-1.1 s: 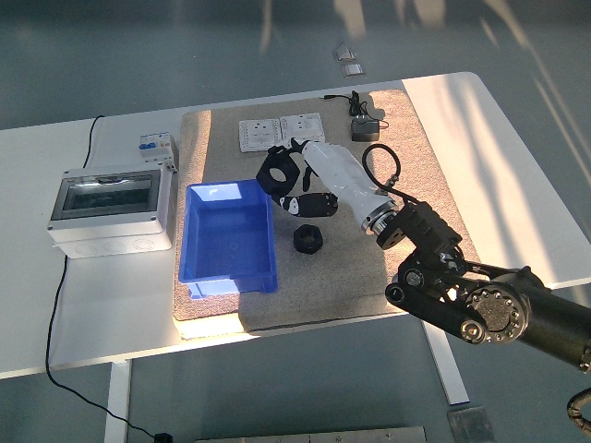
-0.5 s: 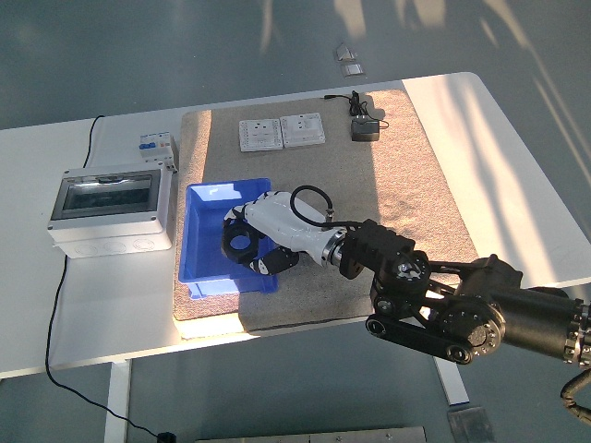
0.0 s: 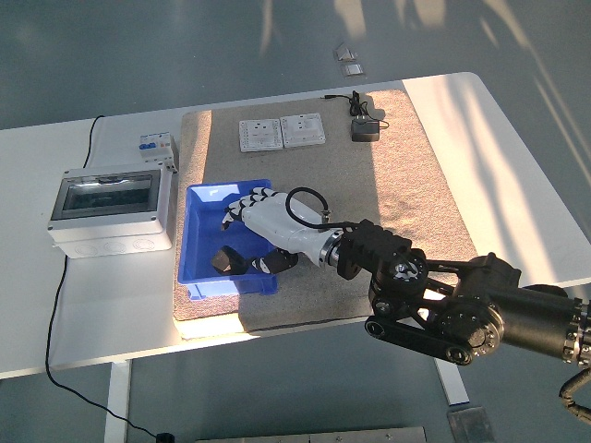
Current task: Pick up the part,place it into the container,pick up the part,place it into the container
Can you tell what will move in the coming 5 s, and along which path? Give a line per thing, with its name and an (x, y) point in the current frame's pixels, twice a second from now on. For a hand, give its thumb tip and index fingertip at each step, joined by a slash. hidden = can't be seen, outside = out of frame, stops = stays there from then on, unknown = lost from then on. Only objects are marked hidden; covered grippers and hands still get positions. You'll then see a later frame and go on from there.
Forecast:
large black ring nut: (229, 262) (218, 269) stops
small black ring nut: hidden (307, 239) (307, 239) (307, 239) (307, 232) (303, 193) (265, 195) (248, 229) (247, 249) (243, 257) (243, 257)
white and black robot hand: (248, 262)/(223, 229) (296, 199)/(284, 169) (299, 241)/(293, 198) (298, 258)/(295, 205) (299, 248)/(295, 207) (296, 203)/(293, 183) (262, 207)/(255, 184) (247, 241)/(232, 214) (262, 219)/(246, 180) (356, 189)/(352, 152) (502, 174)/(512, 151)

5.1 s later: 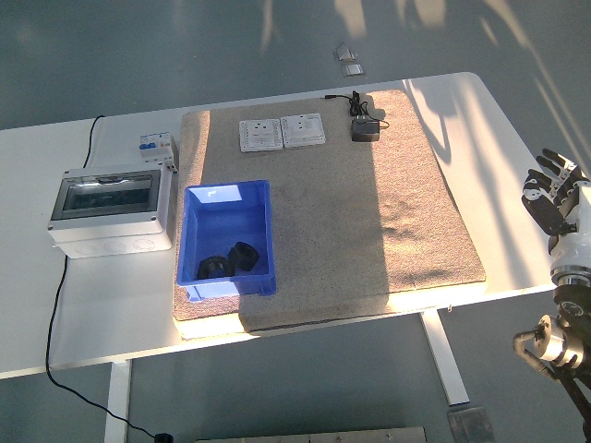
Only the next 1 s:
white and black robot hand: (531, 171)/(544, 151) (544, 165)/(561, 146) (539, 161)/(555, 144)

